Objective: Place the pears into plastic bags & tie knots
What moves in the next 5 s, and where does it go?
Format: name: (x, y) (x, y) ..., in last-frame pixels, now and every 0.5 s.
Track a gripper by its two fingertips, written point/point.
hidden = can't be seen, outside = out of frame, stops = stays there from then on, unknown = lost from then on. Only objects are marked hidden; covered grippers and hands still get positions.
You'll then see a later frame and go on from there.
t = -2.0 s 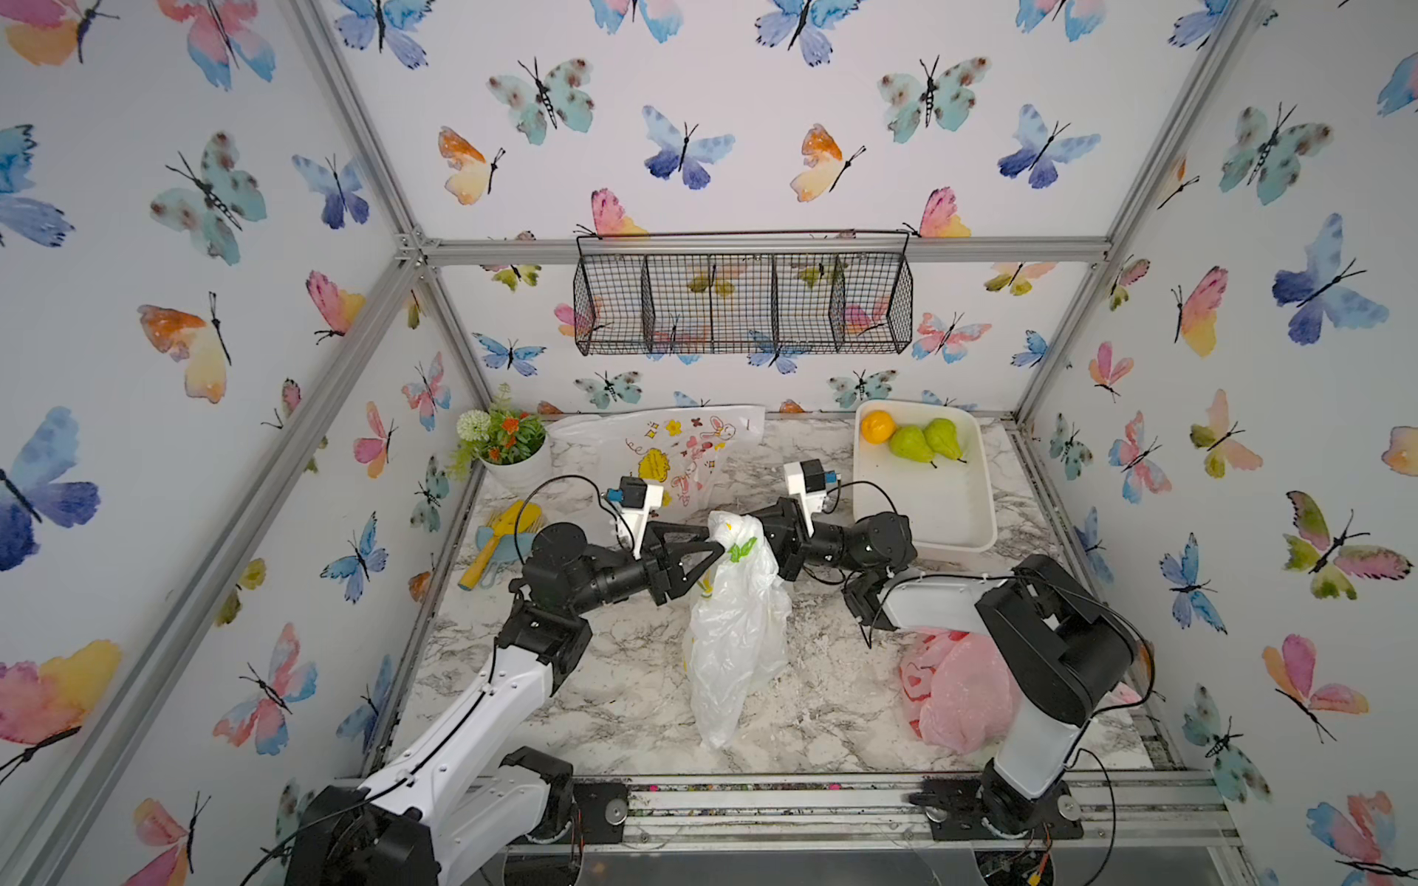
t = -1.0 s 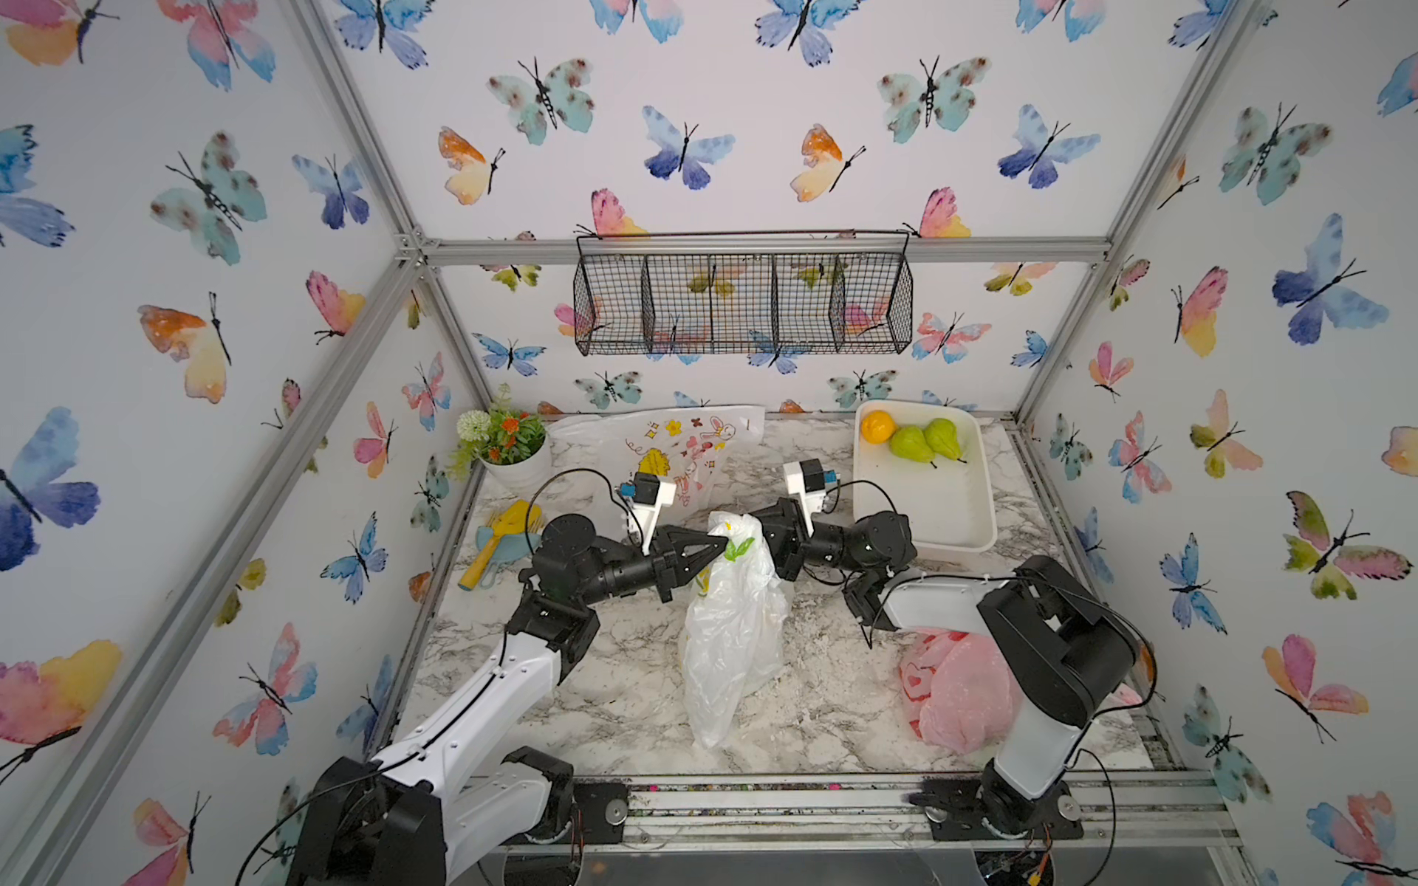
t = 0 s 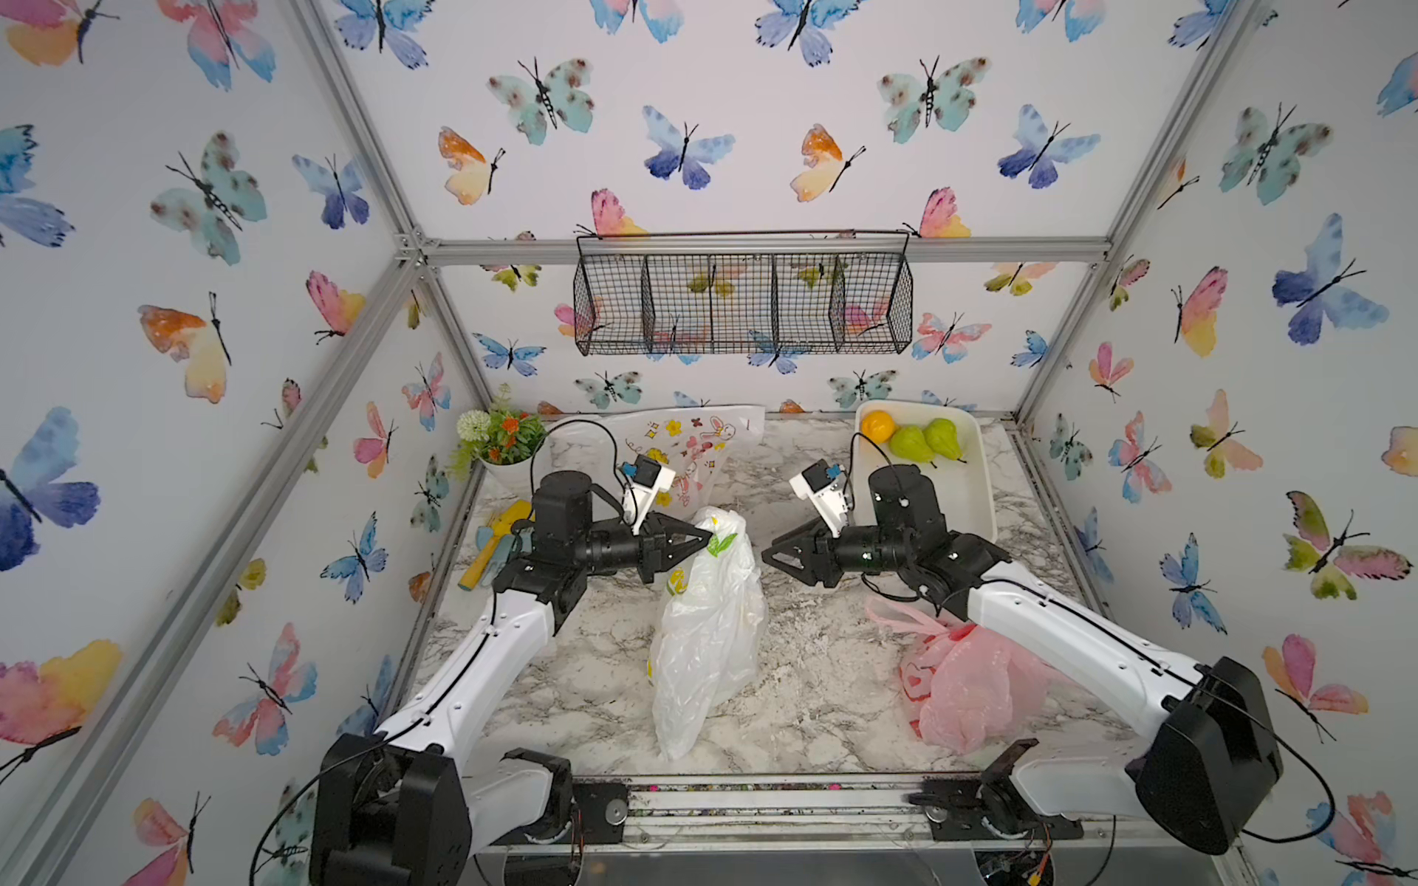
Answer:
white plastic bag with fruit print: (709, 629) (707, 629) (706, 628) (705, 628) (706, 625) (712, 615) (729, 596) (727, 594) (729, 596) (733, 605) (736, 614)
robot's left gripper: (710, 535)/(711, 536) (709, 538)/(710, 539) (709, 538)/(710, 539) (709, 536)/(710, 537) (708, 534)/(709, 536) (703, 524)/(704, 525) (718, 517)/(719, 518) (714, 515)/(716, 516) (725, 518)/(726, 519) (701, 532)/(711, 540) (743, 560)/(746, 563)
robot's right gripper: (761, 558)/(771, 547) (756, 573)/(765, 559) (740, 580)/(749, 564) (731, 574)/(738, 562) (732, 564)/(735, 560) (750, 545)/(750, 545) (775, 531)/(779, 527) (748, 515)/(768, 500) (721, 520)/(736, 514) (719, 542)/(721, 542) (718, 538)/(716, 538)

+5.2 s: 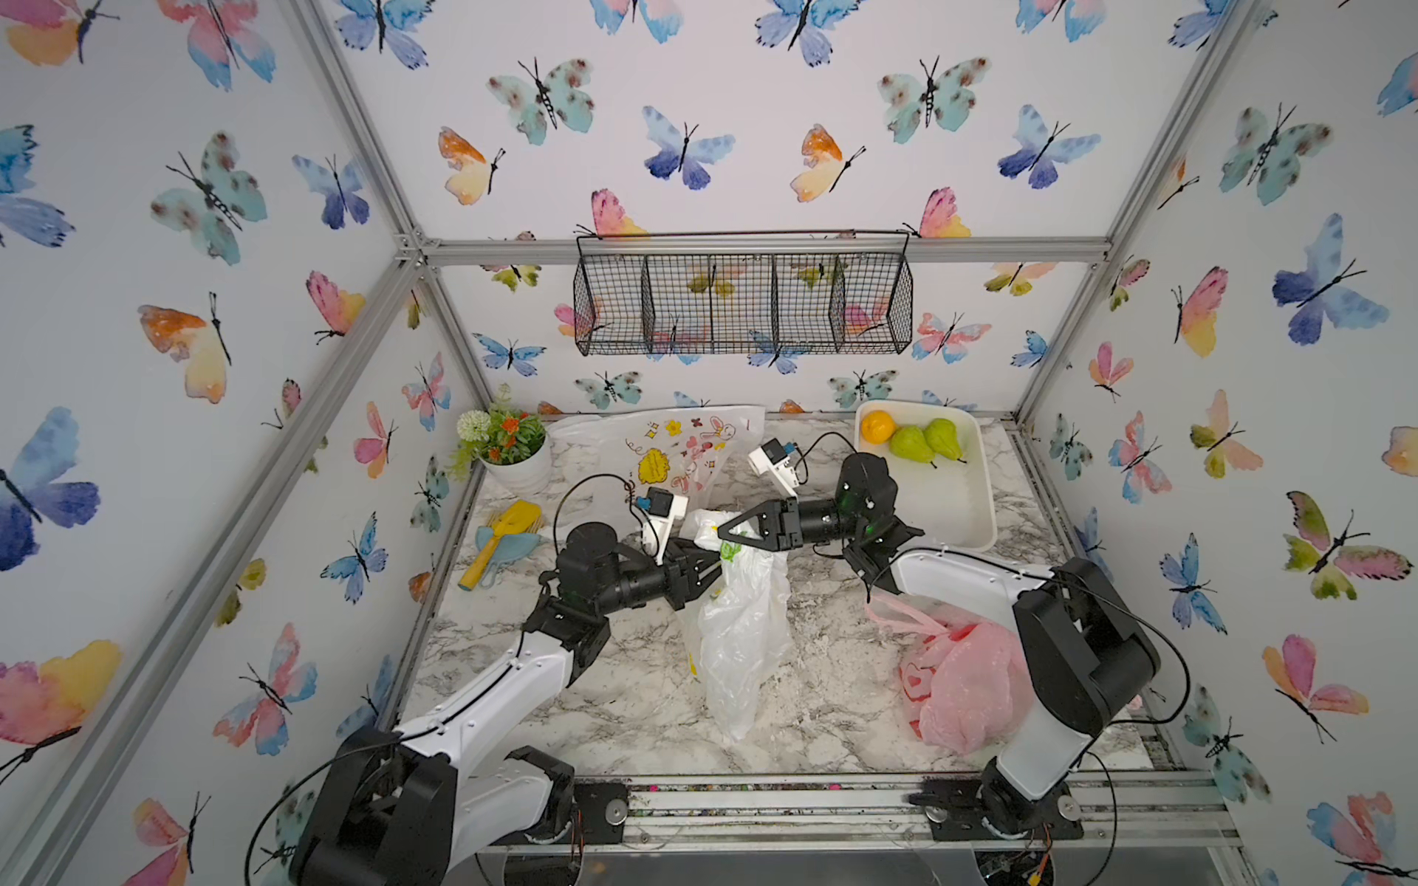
white plastic bag with fruit print: (738, 618) (737, 618) (736, 618) (735, 613) (733, 587) (732, 561) (752, 564) (744, 583) (762, 576) stops
robot's left gripper: (725, 550)/(733, 557) (694, 533)/(704, 541) (701, 545)/(713, 551) (716, 546)/(721, 548) (697, 522)/(699, 523) (739, 487)/(740, 488) (742, 495)/(744, 496) (727, 512)/(728, 512) (737, 507)/(737, 508) (754, 512)/(755, 512) (754, 512)/(755, 513)
robot's right gripper: (717, 539)/(716, 539) (720, 542)/(719, 543) (719, 540)/(718, 541) (719, 541)/(719, 542) (743, 530)/(744, 528) (752, 534)/(754, 532) (706, 526)/(718, 518) (718, 531)/(734, 517) (778, 513)/(790, 508) (739, 513)/(762, 501) (745, 512)/(765, 501)

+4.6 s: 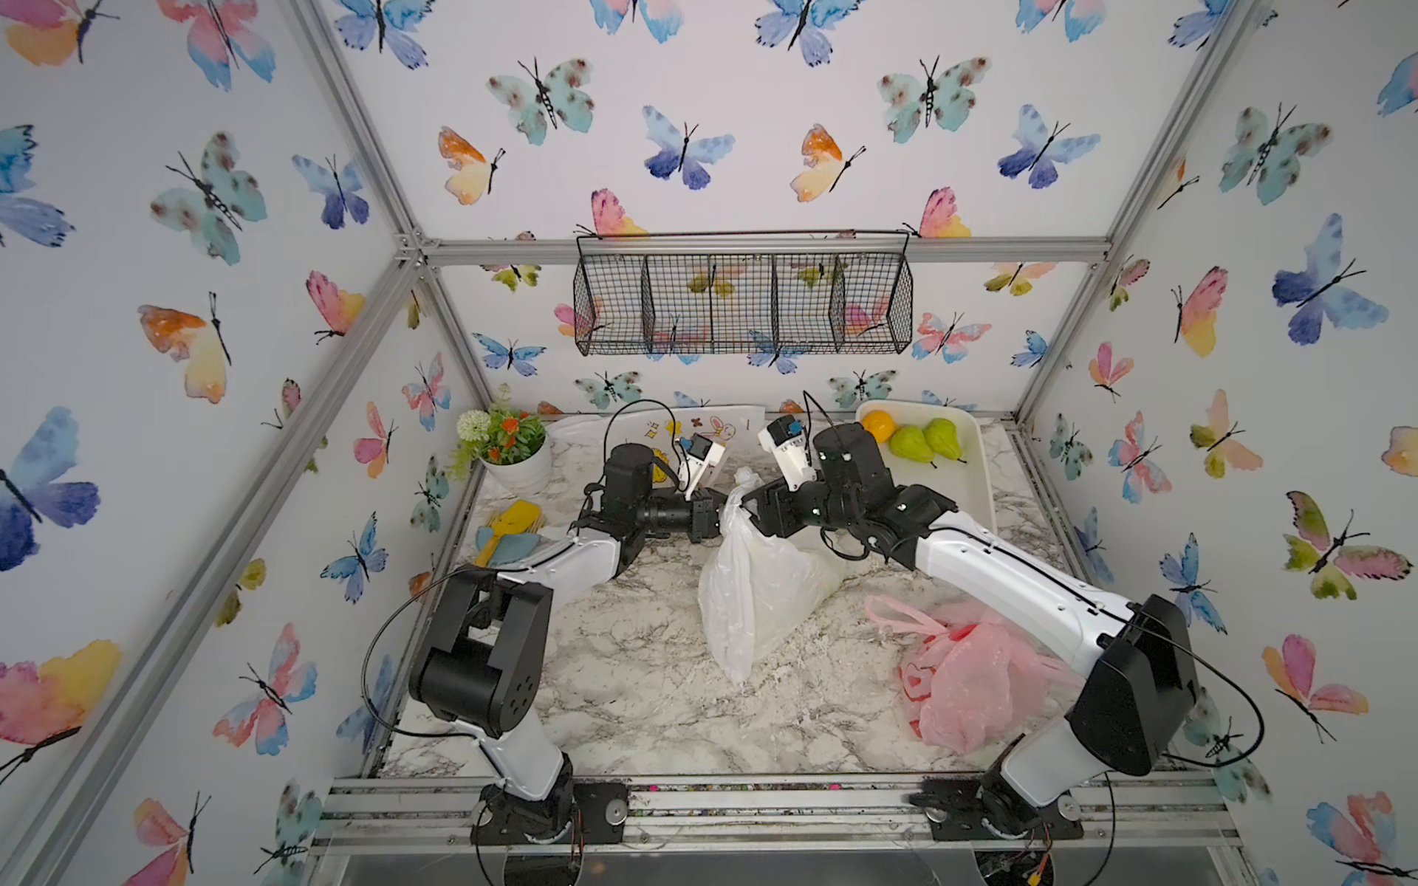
white plastic bag with fruit print: (762, 576) (766, 576) (767, 576) (765, 576) (765, 576) (766, 576) (774, 579) (786, 584) (791, 586) (790, 587) (785, 596)
robot's left gripper: (755, 512)/(756, 513) (754, 512)/(755, 513) (752, 507)/(753, 507) (752, 507)/(752, 508) (753, 508)/(754, 508) (753, 507)/(754, 508) (758, 508)/(759, 508) (722, 489)/(723, 489) (746, 507)/(753, 513) (734, 511)/(743, 518) (756, 539)/(763, 548)
robot's right gripper: (732, 504)/(756, 492) (754, 513)/(766, 506) (781, 505)/(796, 496) (759, 535)/(776, 524) (751, 529)/(766, 521) (757, 524)/(770, 518) (800, 519)/(800, 518) (840, 545)/(841, 545) (831, 551)/(839, 547) (854, 517)/(884, 512) (777, 495)/(811, 494)

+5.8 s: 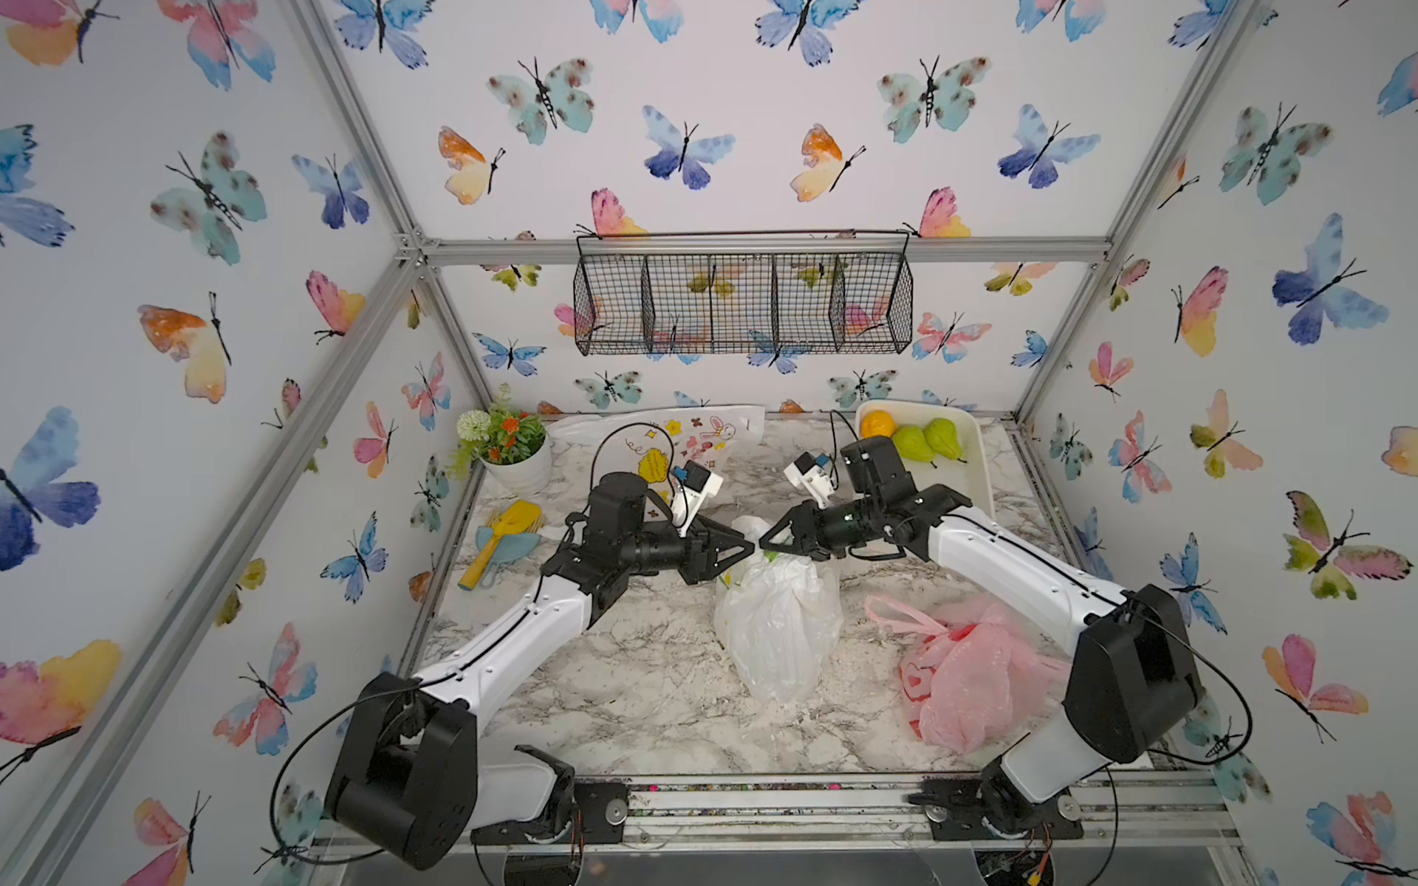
white plastic bag with fruit print: (778, 611) (762, 602) (745, 593) (744, 592) (754, 593) (756, 594) (752, 592) (747, 589) (743, 586) stops
robot's left gripper: (745, 539)/(754, 549) (751, 561)/(763, 573) (703, 537)/(714, 544) (741, 526)/(750, 536) (738, 520)/(752, 533) (713, 512)/(728, 526) (731, 515)/(742, 526) (726, 508)/(727, 509) (719, 502)/(720, 503) stops
robot's right gripper: (756, 544)/(765, 547) (744, 521)/(744, 521) (752, 520)/(751, 521) (751, 513)/(749, 515) (750, 510)/(748, 512) (752, 513)/(750, 516) (752, 514)/(750, 517) (755, 521)/(751, 530) (759, 516)/(757, 519) (743, 534)/(750, 532) (746, 537)/(751, 536)

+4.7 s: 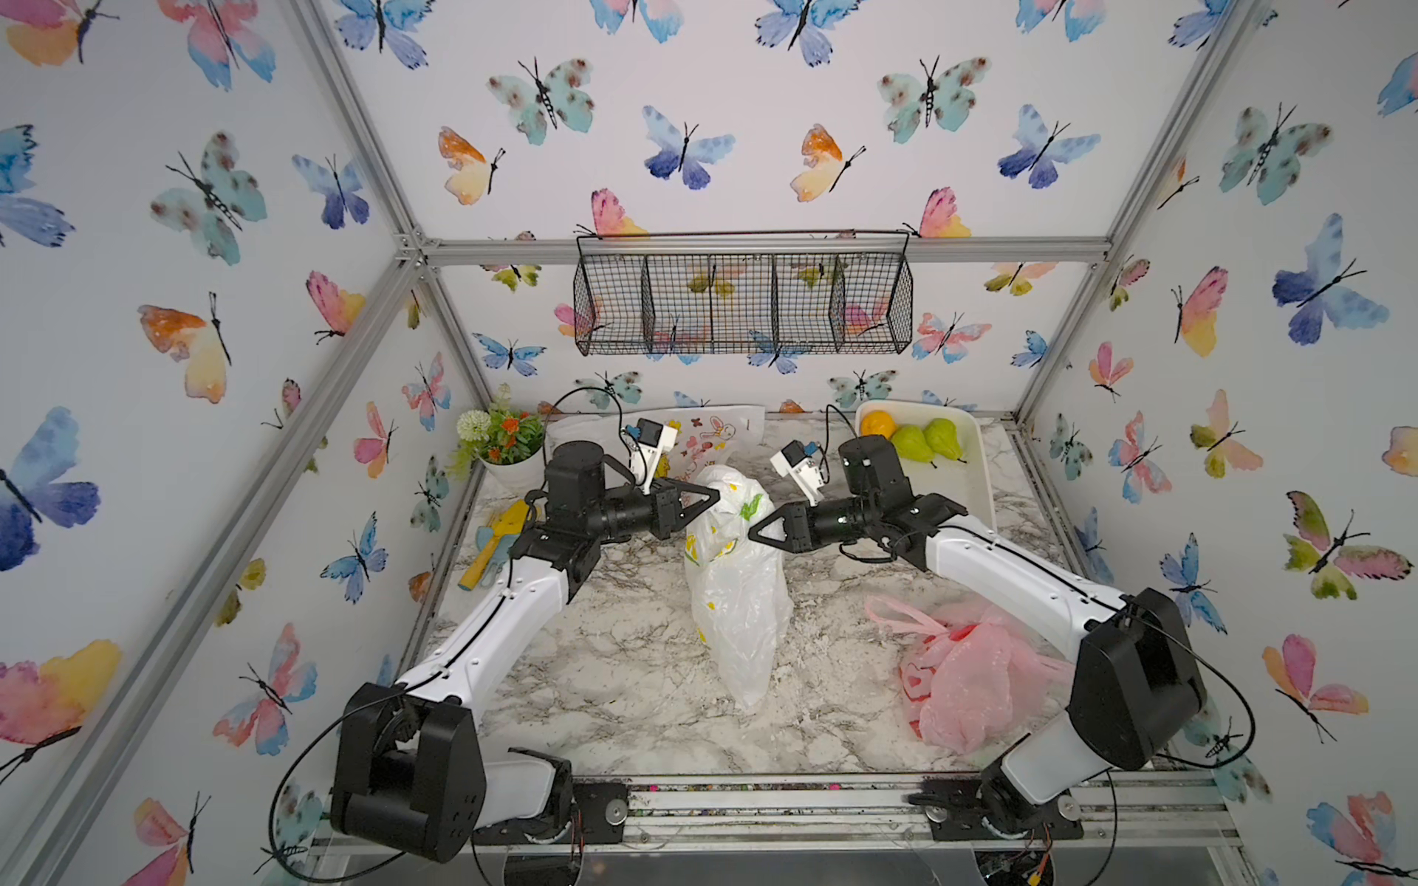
white plastic bag with fruit print: (738, 583) (736, 585) (709, 587) (715, 588) (716, 590) (713, 591) (718, 590) (724, 591) stops
robot's left gripper: (715, 493)/(717, 494) (710, 496)/(711, 497) (691, 496)/(692, 496) (700, 500)/(701, 500) (721, 509)/(722, 509) (729, 514)/(730, 514) (735, 519)/(736, 519) (737, 523)/(738, 523) (738, 517)/(739, 517) (738, 517)/(739, 517) (721, 505)/(722, 505)
robot's right gripper: (747, 535)/(751, 534) (738, 541)/(742, 540) (680, 546)/(695, 537) (762, 532)/(773, 528) (728, 537)/(744, 527) (691, 526)/(714, 513) (739, 530)/(744, 527) (770, 539)/(782, 532) (749, 542)/(762, 535) (749, 539)/(758, 537) (792, 540)/(793, 540)

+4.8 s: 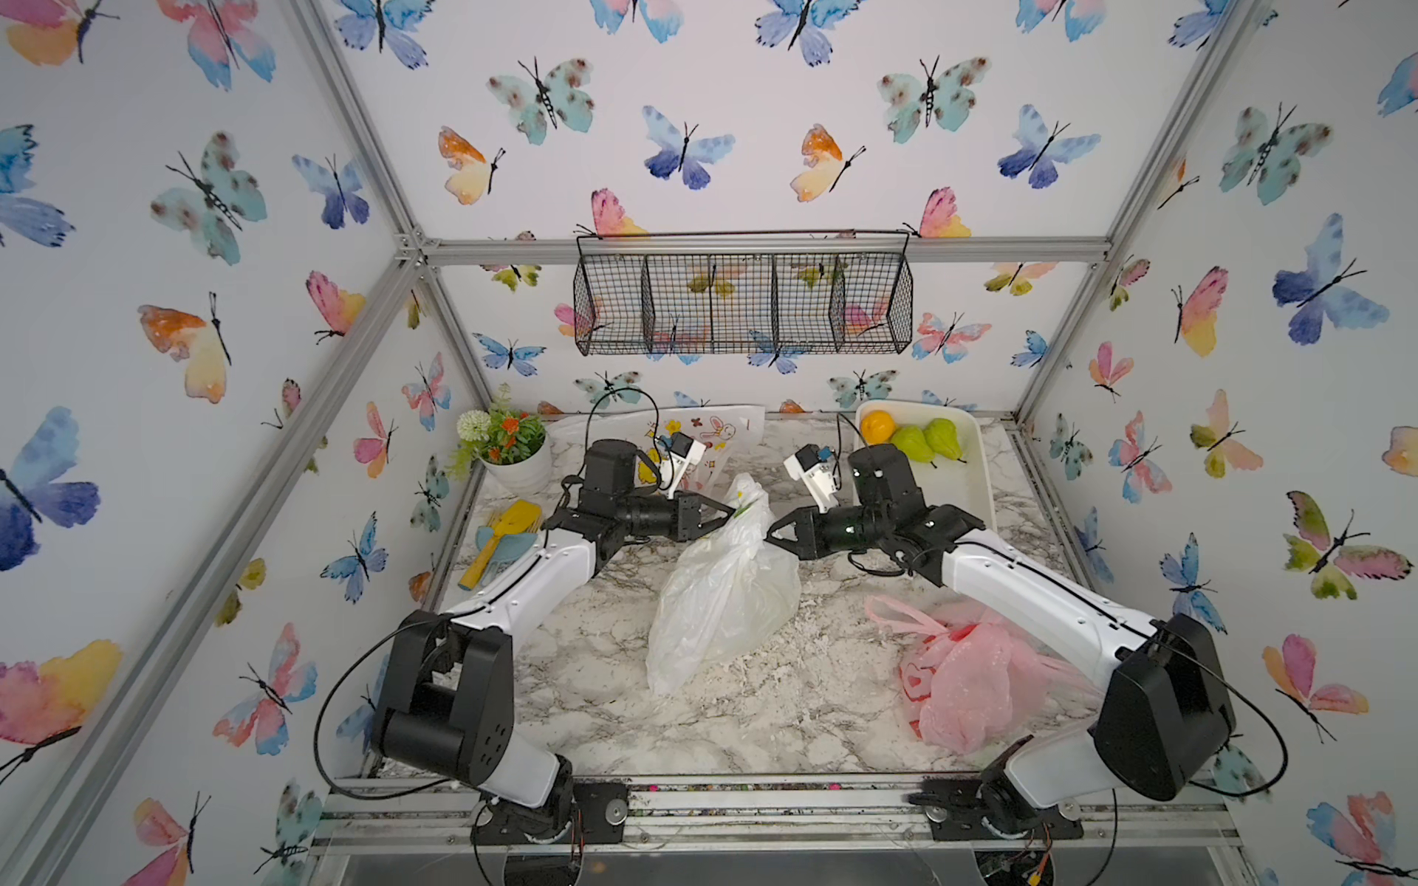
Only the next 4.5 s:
white plastic bag with fruit print: (722, 591) (740, 594) (736, 595) (731, 585) (733, 554) (729, 543) (729, 541) (729, 539) (728, 544) (725, 558)
robot's left gripper: (731, 511)/(732, 512) (684, 481)/(685, 481) (762, 506)/(796, 536) (747, 509)/(749, 511) (749, 481)/(749, 483) (717, 465)/(718, 467) (716, 465)/(716, 468) (714, 462)/(715, 465) (706, 447)/(718, 473) (728, 423)/(749, 466)
robot's right gripper: (764, 535)/(765, 535) (808, 557)/(808, 557) (789, 545)/(790, 545) (789, 531)/(806, 522) (771, 490)/(789, 480) (793, 467)/(814, 453) (772, 476)/(785, 467) (769, 477)/(781, 470) (769, 441)/(769, 441) (765, 438)/(769, 434)

